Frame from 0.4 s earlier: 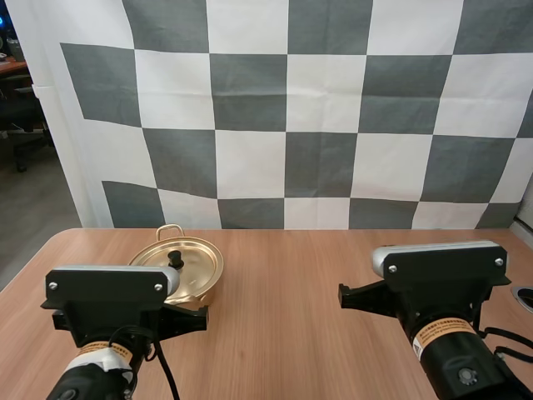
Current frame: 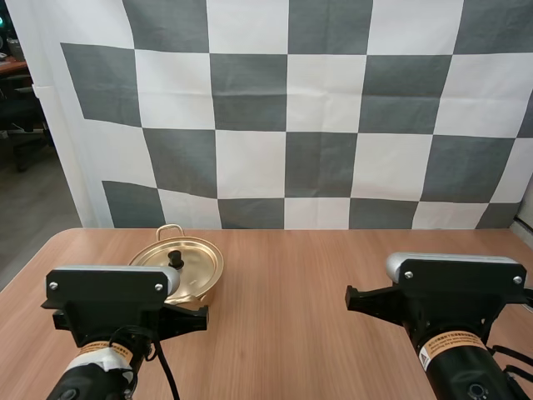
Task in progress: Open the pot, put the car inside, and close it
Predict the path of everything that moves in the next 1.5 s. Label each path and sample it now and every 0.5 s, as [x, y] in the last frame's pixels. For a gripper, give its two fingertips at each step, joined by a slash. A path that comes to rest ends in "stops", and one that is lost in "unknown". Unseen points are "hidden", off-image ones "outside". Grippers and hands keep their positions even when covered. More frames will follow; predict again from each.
robot's right gripper: [400, 259]/[400, 259] [411, 284]/[411, 284] [408, 284]/[408, 284] [406, 281]/[406, 281]

